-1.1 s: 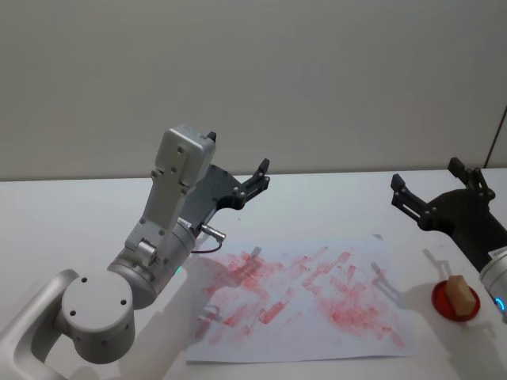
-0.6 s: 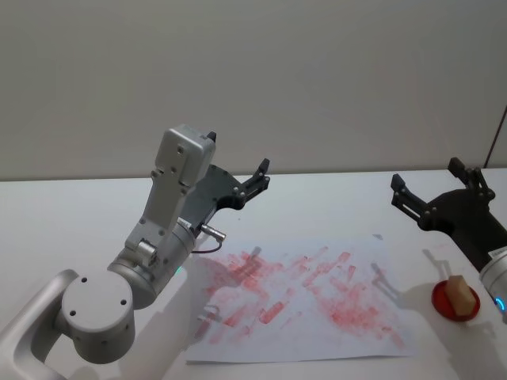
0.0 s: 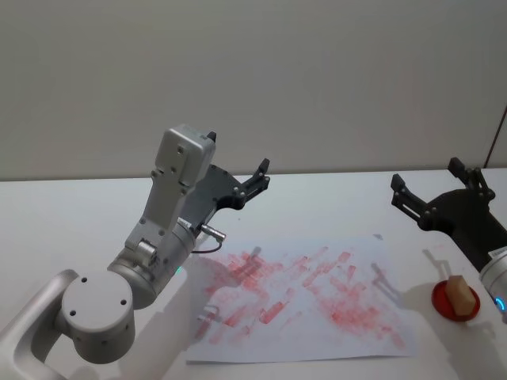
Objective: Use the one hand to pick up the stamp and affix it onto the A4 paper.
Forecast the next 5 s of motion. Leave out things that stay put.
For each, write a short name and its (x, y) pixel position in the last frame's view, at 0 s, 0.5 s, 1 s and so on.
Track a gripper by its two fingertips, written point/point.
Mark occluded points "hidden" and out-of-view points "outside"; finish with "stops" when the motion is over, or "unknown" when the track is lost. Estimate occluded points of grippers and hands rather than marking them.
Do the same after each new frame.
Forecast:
wooden block stamp: (460, 295) (460, 295) (460, 295) (460, 295) (460, 295) (460, 295) (460, 295) (460, 295) (463, 295) (454, 282) (421, 264)
robot's right gripper: (395, 181)/(449, 165) (399, 191)/(454, 176) (422, 230)/(482, 220) (440, 263)/(502, 257) (445, 282)/(505, 277) (442, 294)/(501, 289) (440, 297)/(497, 292) (443, 297)/(487, 293) (456, 297)/(473, 295) (453, 290)/(466, 288) (418, 257)/(430, 253)

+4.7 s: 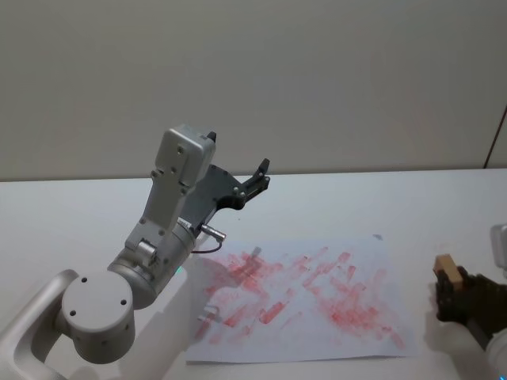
wooden block stamp: (448, 273) (404, 258) (367, 253) (360, 279) (359, 283) (360, 255) (386, 223) (436, 232) (468, 263) (472, 281) (464, 286)
robot's right gripper: (442, 276)/(455, 274) (400, 249)/(412, 245) (362, 255)/(372, 251) (357, 286)/(367, 282) (357, 293)/(366, 288) (356, 269)/(365, 264) (379, 221)/(390, 216) (432, 234)/(445, 230) (467, 274)/(480, 271) (469, 287)/(482, 284) (459, 291)/(471, 288)

